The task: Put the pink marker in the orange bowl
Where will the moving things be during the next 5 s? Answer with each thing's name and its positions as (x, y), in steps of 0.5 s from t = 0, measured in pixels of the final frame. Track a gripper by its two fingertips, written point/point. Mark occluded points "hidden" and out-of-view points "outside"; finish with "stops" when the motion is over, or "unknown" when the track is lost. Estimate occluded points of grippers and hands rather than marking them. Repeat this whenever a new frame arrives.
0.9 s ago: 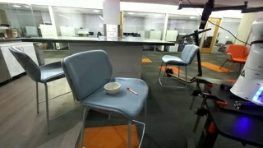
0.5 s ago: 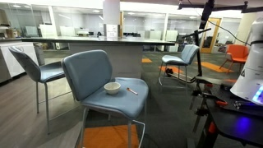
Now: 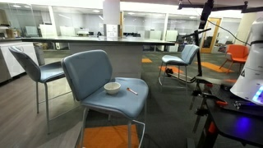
gripper: (202, 25)/(201, 29) (187, 29)/(185, 30) (161, 41)/(157, 42) (150, 59)/(143, 61) (145, 70)/(138, 72) (141, 77)/(134, 80) (138, 83)/(130, 86) (137, 86)/(130, 88) (136, 90)/(132, 92) (135, 92)/(134, 93) (133, 92)/(132, 92)

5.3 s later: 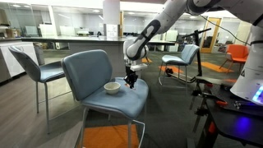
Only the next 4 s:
white marker with orange-pink cap: (130, 87) (129, 83) (128, 80) (125, 81) (122, 82) (120, 82) (118, 83) (115, 87) (115, 88)
gripper: (132, 88)/(131, 88) (133, 83)/(132, 84) (130, 79)/(129, 80) (128, 82)/(127, 82) (123, 81)/(123, 82) (123, 83)/(123, 84) (122, 81)/(120, 83) (120, 77)/(115, 81) (115, 75)/(109, 79)

